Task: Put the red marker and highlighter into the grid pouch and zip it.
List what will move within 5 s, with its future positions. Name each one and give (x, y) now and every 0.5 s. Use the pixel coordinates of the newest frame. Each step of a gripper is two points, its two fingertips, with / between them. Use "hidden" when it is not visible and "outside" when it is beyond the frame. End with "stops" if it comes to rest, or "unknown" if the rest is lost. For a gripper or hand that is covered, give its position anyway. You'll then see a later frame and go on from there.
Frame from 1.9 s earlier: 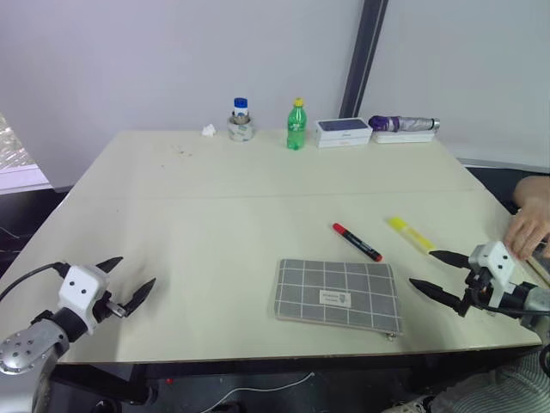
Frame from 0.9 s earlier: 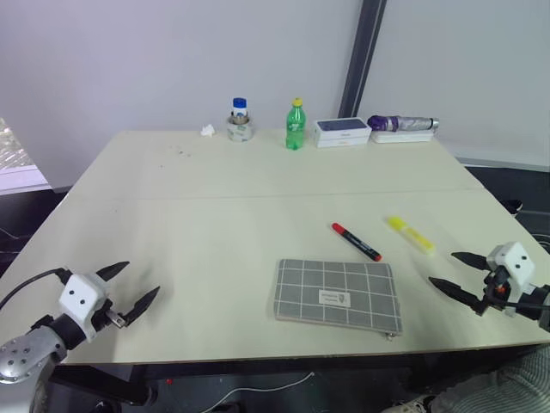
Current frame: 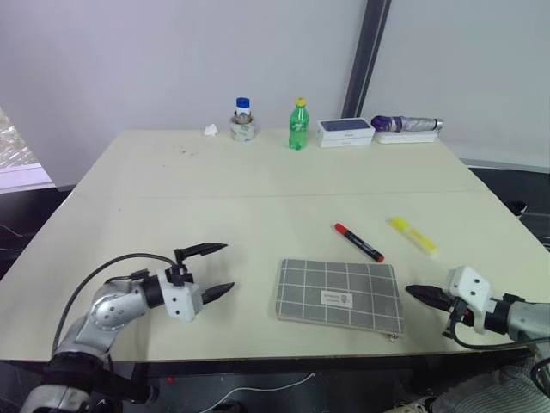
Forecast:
left gripper: (228, 245)/(235, 283) (268, 262)/(264, 298) (279, 270)/(272, 305) (289, 273)/(279, 307) (297, 282)/(285, 316) (291, 283)/(281, 318) (291, 285)/(281, 318) (292, 286)/(281, 319) (301, 287)/(288, 321) (295, 294)/(282, 330) (288, 307)/(273, 342)
right gripper: (405, 289)/(407, 286) (380, 290)/(382, 286) (368, 286)/(370, 283) (365, 285)/(367, 282) (364, 283)/(365, 280) (369, 285)/(371, 282) (380, 286)/(382, 283) (391, 287)/(393, 285) (388, 289)/(390, 287) stops

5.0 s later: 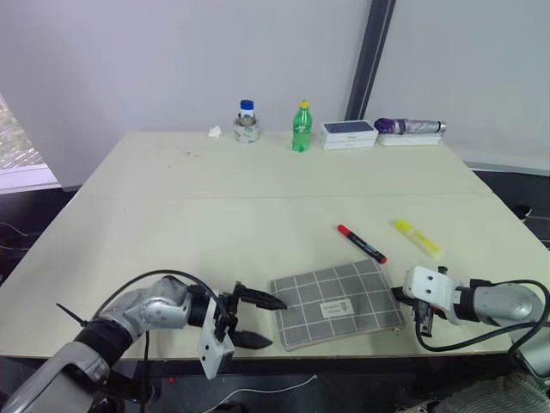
gray grid zipper pouch: (337, 303) (338, 302) (333, 298) (325, 291) (301, 269) (276, 246) (266, 237) (266, 237) (266, 237) (262, 233) (259, 230)
left gripper: (288, 307)/(273, 342) (302, 305)/(290, 342) (300, 305)/(291, 323) (294, 301)/(288, 307) (272, 280)/(268, 287) (249, 260)/(247, 266) (241, 249)/(239, 256) (243, 244)/(242, 252) (246, 239)/(245, 247) (247, 244)/(245, 250) (243, 240)/(242, 248)
right gripper: (386, 291)/(388, 288) (385, 291)/(387, 288) (383, 291)/(385, 289) (375, 289)/(378, 285) (342, 274)/(353, 265) (310, 259)/(327, 245) (290, 250)/(306, 240) (271, 254)/(280, 247) (252, 257)/(253, 254) (244, 260)/(246, 256) (278, 254)/(287, 243)

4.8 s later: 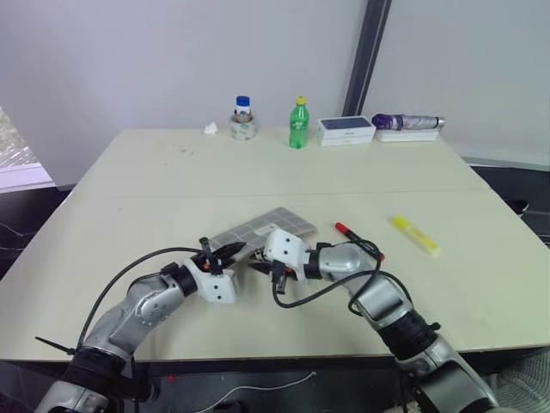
gray grid zipper pouch: (261, 232) (256, 226) (253, 222) (254, 221) (258, 218) (261, 223) (264, 233) (266, 243) (267, 251) (267, 247) (268, 244)
yellow highlighter: (414, 237) (414, 237) (416, 235) (425, 228) (350, 236) (310, 242) (294, 247) (278, 251) (276, 252) hidden hidden
left gripper: (246, 243)/(244, 250) (239, 237)/(239, 245) (236, 233)/(236, 241) (238, 232)/(238, 240) (241, 229)/(241, 237) (244, 233)/(242, 241) (246, 242)/(244, 250) (248, 250)/(246, 258) (246, 256)/(244, 262) (240, 252)/(239, 259) (239, 253)/(238, 260)
right gripper: (247, 265)/(251, 255) (323, 238)/(342, 226) (384, 227)/(408, 213) (420, 237)/(432, 233) (352, 249)/(363, 241) (313, 255)/(322, 243) (295, 256)/(301, 243) (277, 258)/(280, 243) (276, 271)/(282, 241) (314, 262)/(331, 230) (348, 254)/(375, 230)

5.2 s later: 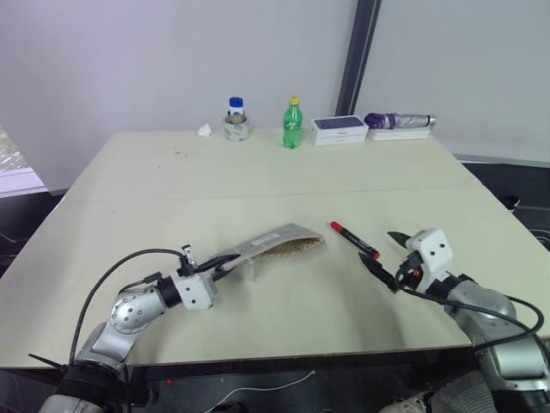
gray grid zipper pouch: (269, 244) (272, 245) (275, 246) (277, 246) (279, 248) (286, 256) (284, 262) (289, 255) (291, 251) stops
red-capped black marker: (358, 242) (358, 242) (348, 235) (335, 247) (329, 262) (304, 267) (286, 267) (290, 255) hidden hidden hidden
left gripper: (241, 255)/(239, 262) (244, 256)/(242, 262) (247, 254)/(245, 261) (250, 253)/(248, 261) (252, 255)/(249, 262) (260, 261)/(257, 269) (259, 267)/(256, 274) (261, 262)/(258, 270) (264, 259)/(261, 267) stops
right gripper: (358, 253)/(388, 232) (357, 255)/(382, 240) (357, 253)/(370, 244) (353, 267)/(359, 258) (350, 279)/(354, 269) (322, 275)/(325, 265) (303, 286)/(311, 256) (321, 302)/(331, 266) (324, 291)/(333, 267) (323, 273)/(328, 264) (352, 250)/(354, 247)

